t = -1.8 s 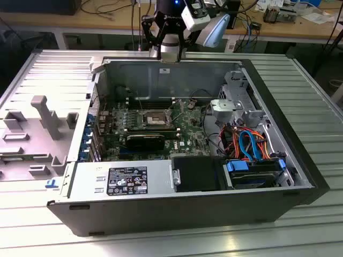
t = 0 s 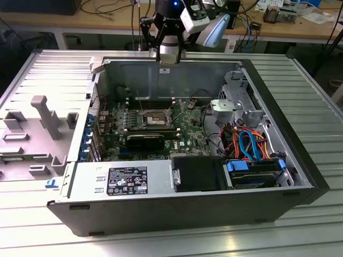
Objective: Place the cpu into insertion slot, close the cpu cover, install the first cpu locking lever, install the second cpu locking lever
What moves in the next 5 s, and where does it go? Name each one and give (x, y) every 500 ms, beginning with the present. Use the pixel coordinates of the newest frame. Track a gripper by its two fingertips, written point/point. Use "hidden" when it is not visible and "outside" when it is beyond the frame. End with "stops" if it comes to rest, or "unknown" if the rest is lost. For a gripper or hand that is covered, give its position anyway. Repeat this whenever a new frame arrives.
silver CPU chip: (168, 59) (168, 60) (168, 60) (168, 61) (168, 62) (167, 63) (167, 64) (167, 65) (166, 66) (165, 68) (165, 69)
gripper: (177, 60)/(159, 59) (176, 61)/(159, 60) (176, 61)/(159, 60) (176, 62)/(159, 61) (176, 62)/(159, 62) (176, 64)/(158, 63) (175, 65)/(158, 64) (175, 66)/(157, 65) (174, 68)/(157, 67) stops

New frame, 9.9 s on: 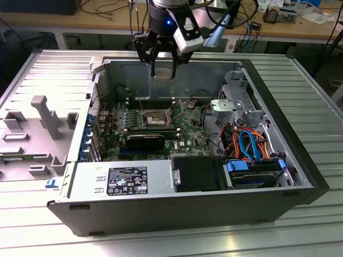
silver CPU chip: (163, 74) (163, 75) (163, 76) (163, 77) (162, 78) (162, 79) (162, 80) (162, 81) stops
gripper: (172, 75)/(154, 74) (172, 76)/(154, 75) (171, 77)/(154, 76) (171, 78)/(154, 77) (171, 79)/(154, 78) (171, 80)/(153, 79) (171, 81)/(153, 80) (171, 81)/(153, 81) stops

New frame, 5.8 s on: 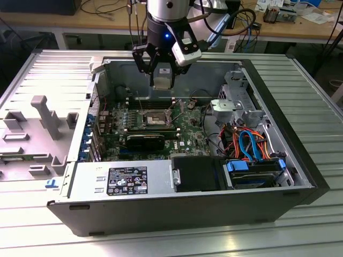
silver CPU chip: (162, 84) (162, 84) (162, 85) (162, 86) (162, 87) (162, 88) (162, 90) (161, 91) (161, 92) stops
gripper: (171, 85)/(153, 84) (171, 85)/(153, 85) (170, 86)/(153, 85) (170, 87)/(153, 86) (170, 88)/(153, 87) (170, 89)/(153, 88) (170, 90)/(153, 90) (170, 91)/(153, 91) (170, 93)/(153, 92) stops

